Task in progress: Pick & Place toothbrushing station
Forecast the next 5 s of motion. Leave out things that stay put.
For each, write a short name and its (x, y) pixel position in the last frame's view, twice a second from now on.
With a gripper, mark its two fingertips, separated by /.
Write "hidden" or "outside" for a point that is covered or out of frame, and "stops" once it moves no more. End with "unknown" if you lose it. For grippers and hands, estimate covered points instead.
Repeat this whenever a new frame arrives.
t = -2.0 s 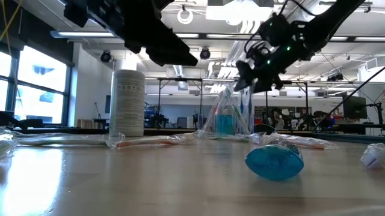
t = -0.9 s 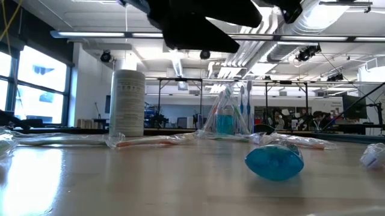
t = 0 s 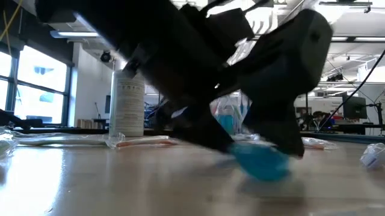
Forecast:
blue mouthwash bottle: (260, 160) (237, 156) (219, 153) (228, 75) (265, 5) (271, 8) (284, 8) (284, 9) (280, 13) (273, 25) (249, 51)
robot's left gripper: (238, 151)/(296, 150) (202, 185)/(249, 189) (195, 206)/(206, 210) (220, 73)/(227, 74) outside (287, 0)/outside outside outside outside/(284, 23) outside/(231, 18) (192, 64)/(193, 63)
robot's right gripper: outside outside outside outside outside outside/(298, 0) outside/(288, 10) outside outside/(280, 1) (280, 8)/(279, 13) (252, 43)/(254, 44)

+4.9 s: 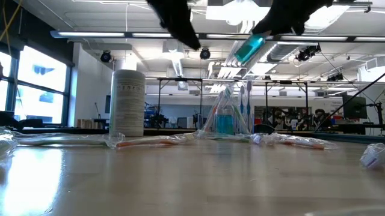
blue mouthwash bottle: (251, 46) (241, 73) (235, 90) (231, 104) (231, 111) (230, 120) stops
robot's left gripper: (198, 50)/(199, 49) (184, 75)/(185, 73) (175, 72)/(173, 65) (170, 80)/(167, 73) (172, 78)/(170, 71) (171, 79)/(168, 73) (170, 80)/(166, 75) (167, 83)/(162, 79) (166, 85)/(162, 79) (168, 90)/(166, 83) (167, 100)/(166, 95)
robot's right gripper: (254, 34)/(256, 36) (240, 62)/(242, 63) (231, 87)/(232, 86) (229, 94)/(231, 93) (230, 101)/(232, 101) (222, 101)/(229, 99) (218, 77)/(226, 71) (243, 44)/(250, 51) (294, 96)/(308, 96) (288, 127)/(304, 127) (293, 152)/(308, 147)

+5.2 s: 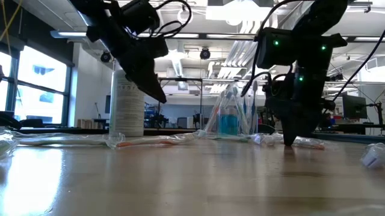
wrapped orange toothbrush: (298, 142) (295, 125) (285, 106) (246, 76) (230, 65) (229, 66) (218, 69) (201, 68) (204, 78) (200, 97) (201, 89)
robot's left gripper: (166, 102)/(164, 99) (170, 101)/(170, 99) (196, 77)/(194, 69) (216, 54)/(215, 42) (218, 48)/(218, 38) (218, 45)/(218, 44) (212, 49)/(212, 49) (202, 52)/(202, 52) (208, 70)/(208, 70) (208, 95)/(208, 95) (206, 80)/(206, 80)
robot's right gripper: (292, 151)/(304, 147) (299, 148)/(299, 148) (263, 94)/(263, 94) (226, 59)/(226, 59) (223, 64)/(224, 64) (223, 65)/(223, 65) (232, 60)/(236, 64) (254, 40)/(257, 50) (257, 60)/(260, 67) (264, 69)/(267, 74) (264, 69)/(267, 74)

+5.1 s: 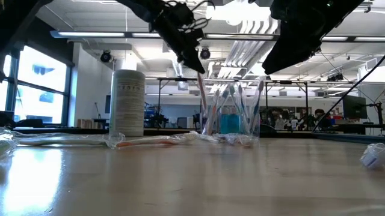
wrapped orange toothbrush: (202, 87) (198, 79) (202, 89) (203, 94) (205, 99) (208, 105) (209, 107) stops
robot's left gripper: (204, 74)/(205, 74) (201, 65)/(201, 65) (206, 75)/(206, 75) (209, 89)/(210, 89) (211, 88)/(213, 87) (212, 97)/(215, 99) (211, 95)/(215, 97) (220, 80)/(224, 83) (223, 51)/(229, 54) (188, 41)/(190, 42) (139, 74)/(135, 73)
robot's right gripper: (264, 69)/(267, 74) (263, 68)/(266, 73) (263, 68)/(266, 73) (263, 74)/(267, 78) (263, 74)/(267, 78) (263, 74)/(267, 78) (263, 74)/(267, 78) (263, 74)/(267, 78) (266, 77)/(270, 80) (268, 76)/(270, 80) (256, 73)/(258, 79)

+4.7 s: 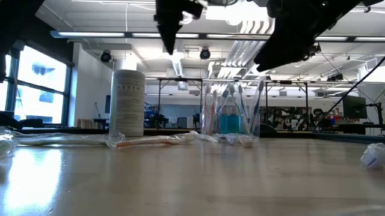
wrapped green toothbrush: (63, 140) (63, 140) (63, 140) (62, 140) (62, 139) (94, 80) hidden hidden (203, 2) (208, 8) (212, 19)
robot's left gripper: (170, 52)/(171, 54) (107, 89)/(98, 88) (86, 119)/(68, 120) (68, 144)/(49, 144) (60, 151)/(58, 151) (102, 87)/(102, 87) (159, 1)/(159, 1) outside outside outside outside
robot's right gripper: (256, 64)/(259, 71) (256, 91)/(259, 94) (244, 99)/(246, 102) (246, 99)/(247, 103) (243, 95)/(244, 100) (236, 89)/(241, 96) (205, 11)/(206, 37) outside/(197, 16) outside/(188, 15) outside/(191, 5) (194, 2)/(193, 4)

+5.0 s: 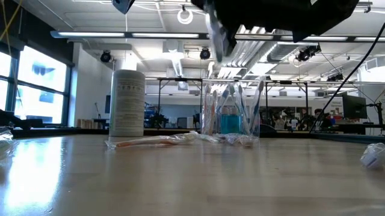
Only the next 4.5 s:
wrapped green toothbrush: (212, 19) (231, 33) (256, 43) (262, 57) (258, 67) (256, 75) (247, 96) (243, 104) (242, 106) (242, 107)
robot's left gripper: outside outside/(205, 2) (177, 22)/(169, 27) (172, 53)/(172, 51) (174, 58)/(172, 54) (177, 64)/(176, 57) (181, 63)/(181, 55) (179, 65)/(179, 58) (176, 69)/(176, 62) (171, 75)/(168, 67)
robot's right gripper: (194, 2)/(193, 4) (203, 29)/(203, 30) (249, 27)/(249, 28) (251, 50)/(252, 51) (250, 61)/(251, 61) (249, 64)/(249, 64) (237, 85)/(238, 85) (236, 91)/(240, 92) (234, 62)/(243, 65) (281, 36)/(272, 52)

